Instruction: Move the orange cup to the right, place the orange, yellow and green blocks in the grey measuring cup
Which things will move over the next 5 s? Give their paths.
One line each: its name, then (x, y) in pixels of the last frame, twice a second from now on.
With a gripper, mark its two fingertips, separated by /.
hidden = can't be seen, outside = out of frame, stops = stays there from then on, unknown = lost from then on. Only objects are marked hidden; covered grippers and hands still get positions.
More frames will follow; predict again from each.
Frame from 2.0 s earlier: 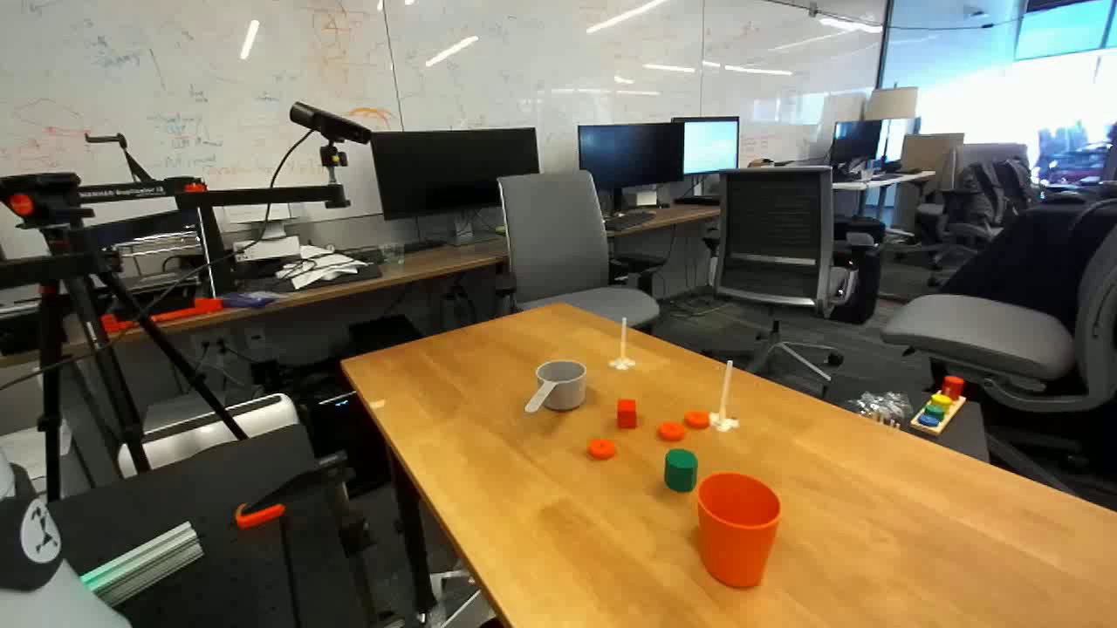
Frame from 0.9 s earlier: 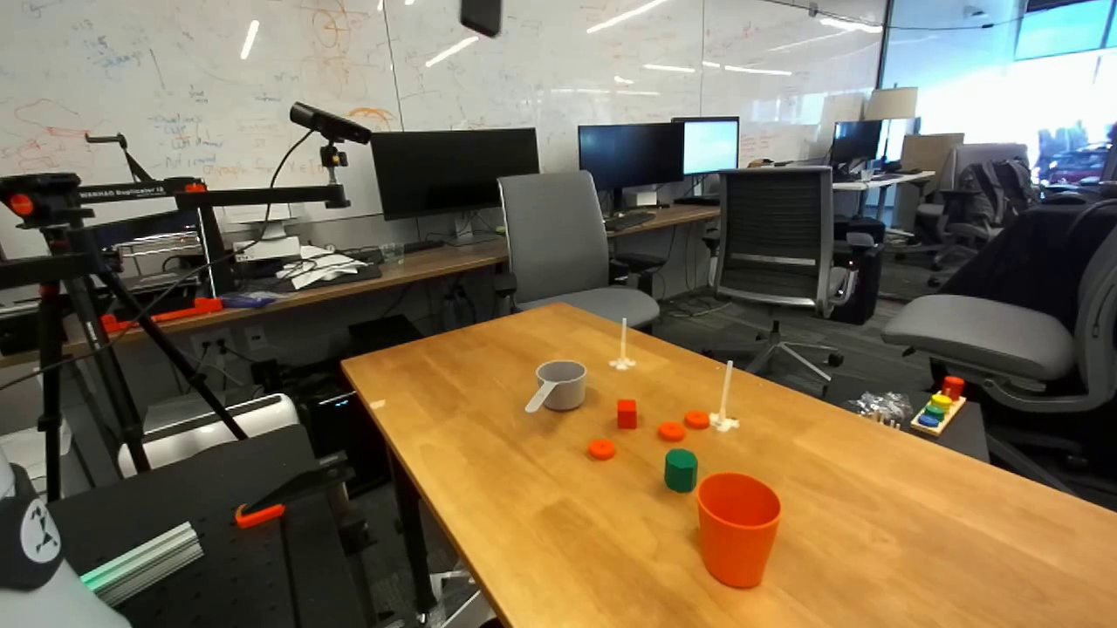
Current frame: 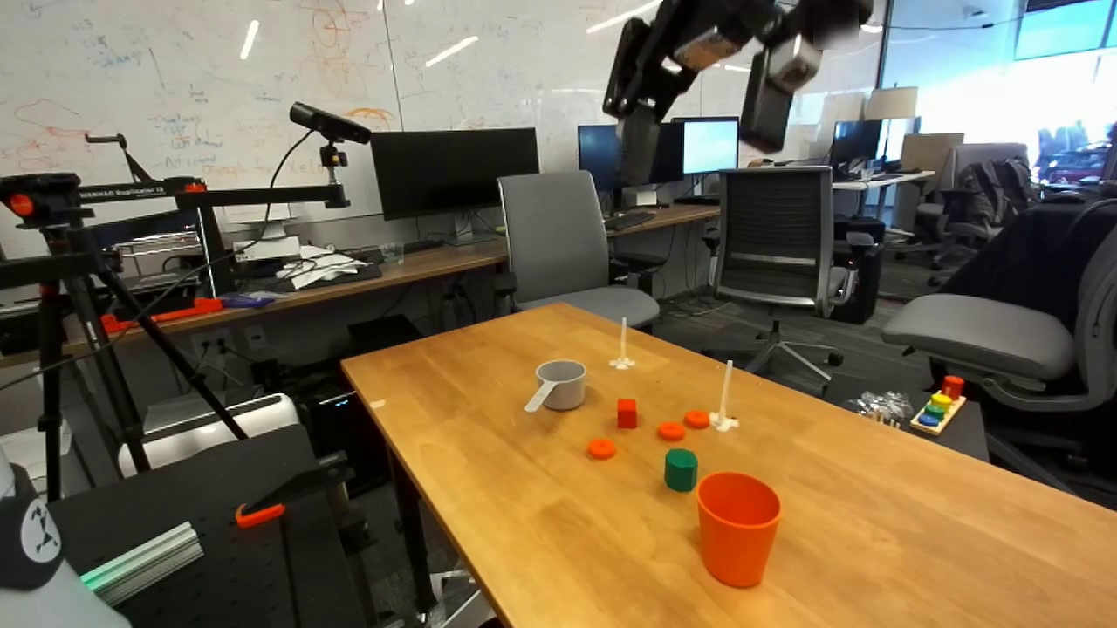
orange cup: (738, 529) (738, 529) (738, 529) (738, 529) (738, 529) (738, 529) (738, 529) (738, 529) (775, 532) (838, 537) (903, 572)
gripper: (767, 152)/(642, 185) (764, 377)/(697, 350) (790, 420)/(731, 393) (812, 447)/(780, 411) (762, 451)/(753, 418) (754, 474)/(756, 441) (755, 488)/(758, 453) (742, 506)/(745, 478) (774, 504)/(775, 497) (843, 487)/(843, 485) (909, 543)/(909, 540)

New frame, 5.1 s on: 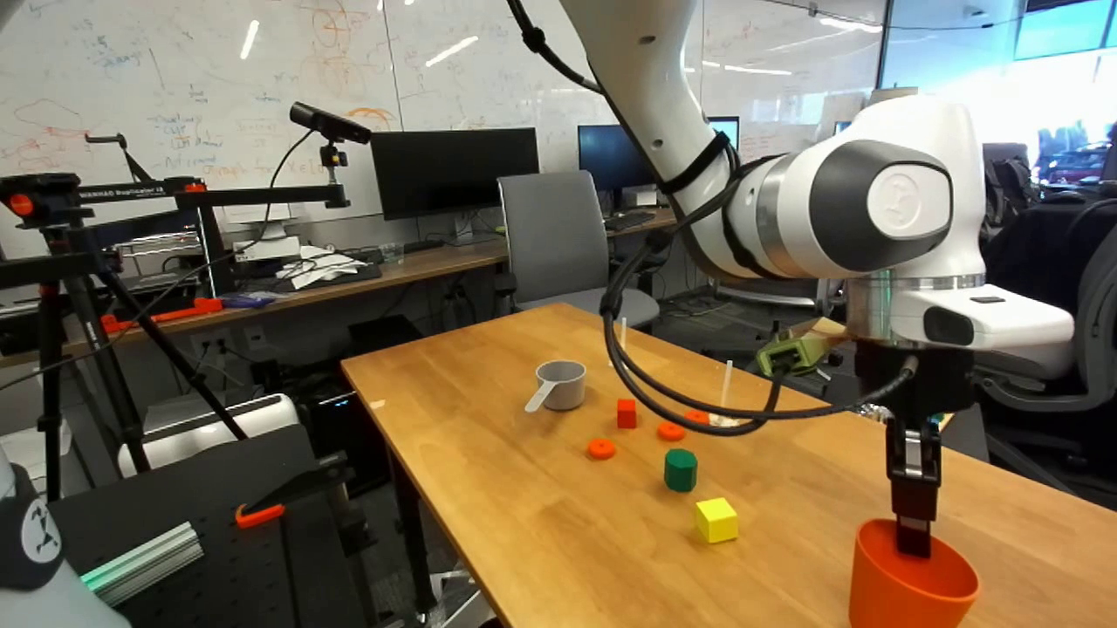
yellow cube: (716, 520) (716, 520) (716, 520) (716, 520) (716, 520) (716, 520) (727, 482) (742, 435) (682, 389) (612, 355) (589, 364)
gripper: (915, 553)/(915, 550) (917, 575)/(917, 562) (881, 489)/(878, 456) (799, 436)/(790, 407) (741, 509)/(732, 478) (716, 528)/(706, 504) (731, 536)/(726, 525) (753, 464)/(748, 453) (684, 364)/(681, 354) (610, 360)/(608, 350) (592, 372)/(589, 362)

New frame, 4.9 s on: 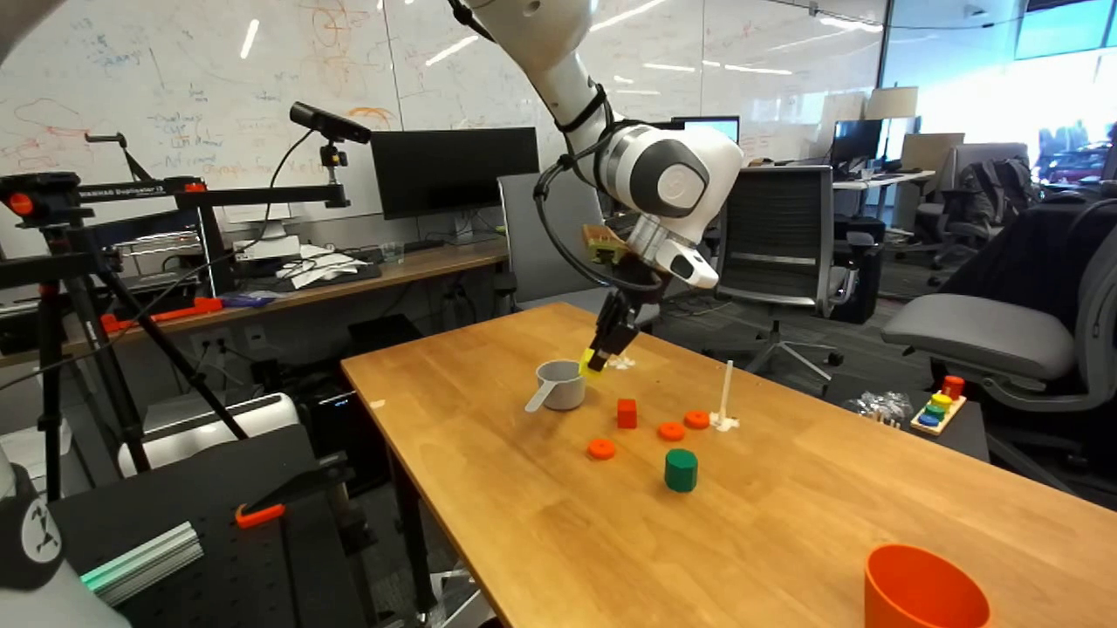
yellow cube: (592, 365) (582, 361) (575, 357) (557, 379) stops
gripper: (594, 370)/(592, 360) (585, 367)/(583, 358) (581, 360)/(578, 352) (579, 368)/(574, 353) (614, 371)/(605, 353) (678, 393)/(665, 379) (672, 422)/(664, 405) (657, 424)/(651, 408) (648, 426)/(644, 410) (642, 433)/(641, 414) (633, 439)/(633, 420)

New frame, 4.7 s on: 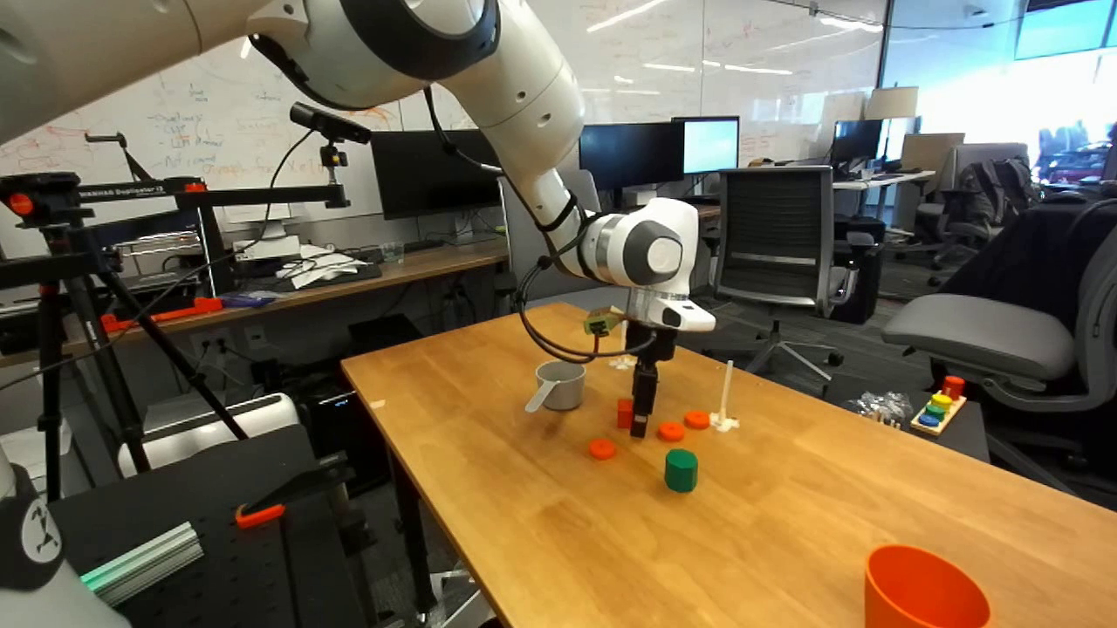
orange cube: (627, 413) (627, 409) (627, 405) (616, 358) (592, 337) (566, 342) (556, 371) stops
gripper: (638, 436)/(637, 416) (631, 438)/(632, 422) (630, 428)/(631, 419) (626, 373)/(627, 363) (586, 350)/(587, 341) (566, 358)/(569, 348) (564, 370)/(568, 353) (631, 387)/(629, 367) (686, 432)/(684, 410) (684, 464)/(685, 440) (684, 482)/(686, 456)

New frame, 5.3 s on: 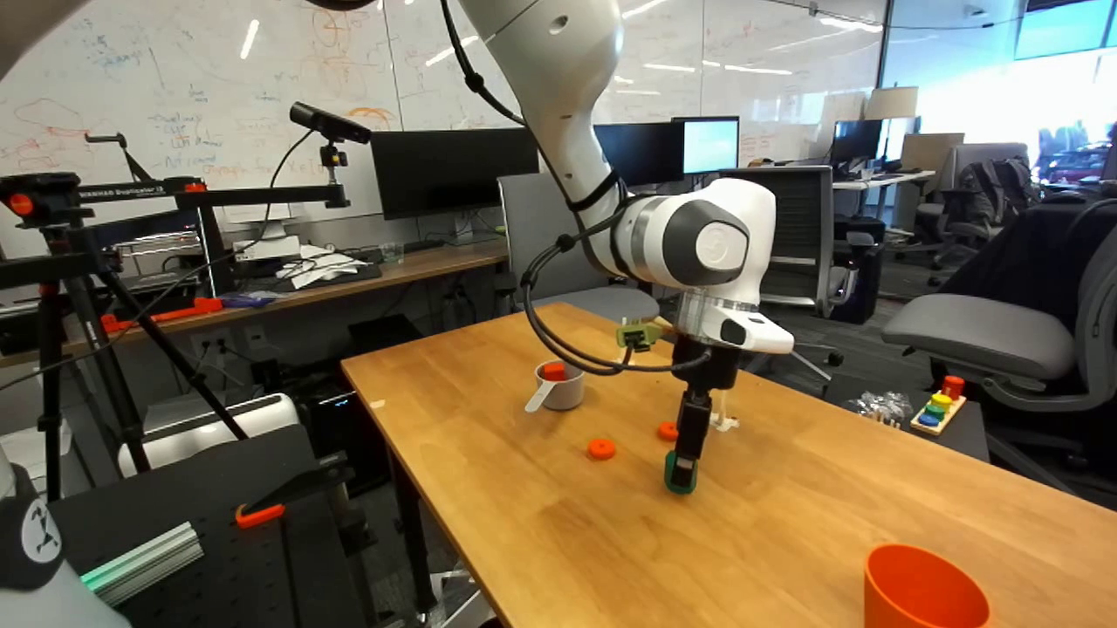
green cylinder block: (681, 471) (666, 427) (652, 384) (612, 359) (567, 359) (564, 370) (570, 400) (575, 408) stops
gripper: (681, 485)/(684, 460) (703, 486)/(704, 471) (692, 410)/(691, 398) (615, 363)/(614, 353) (576, 369)/(575, 361) (578, 379)/(575, 371) (590, 370)/(584, 357) (616, 385)/(611, 370) (633, 407)/(635, 386) (601, 421)/(611, 398) (579, 417)/(593, 395)

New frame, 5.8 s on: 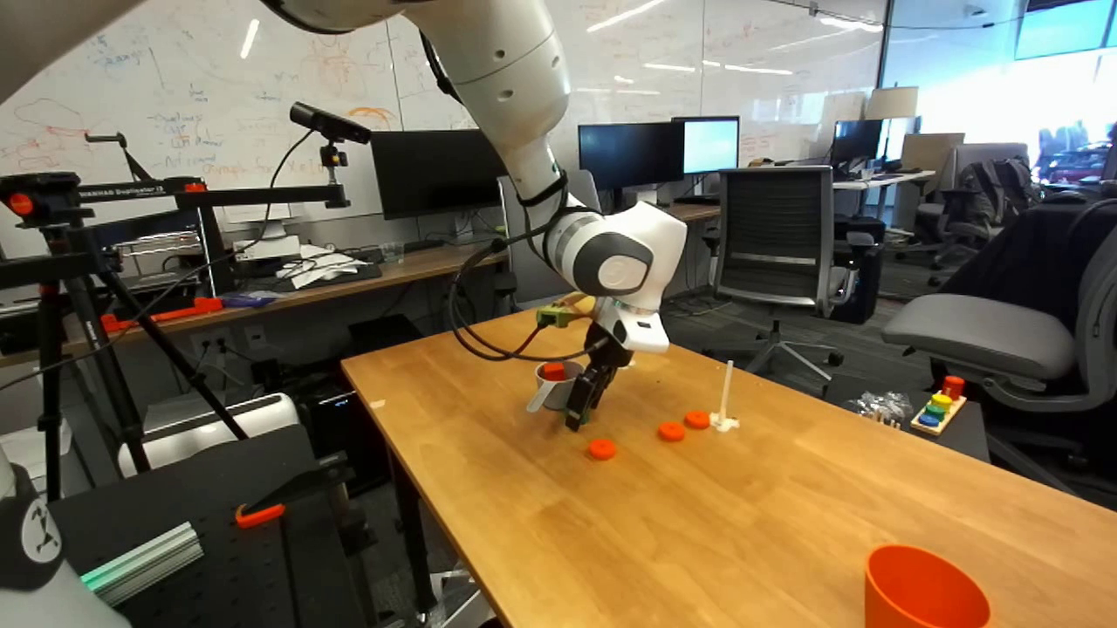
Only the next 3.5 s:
green cylinder block: (578, 408) (585, 406) (595, 393) (592, 351) (567, 331) (567, 350) (570, 367) (567, 370)
gripper: (572, 428)/(589, 408) (580, 420)/(590, 409) (596, 415)/(606, 404) (592, 365)/(602, 354) (562, 344)/(571, 334) (559, 357)/(569, 347) (561, 369)/(579, 349) (576, 374)/(595, 351)

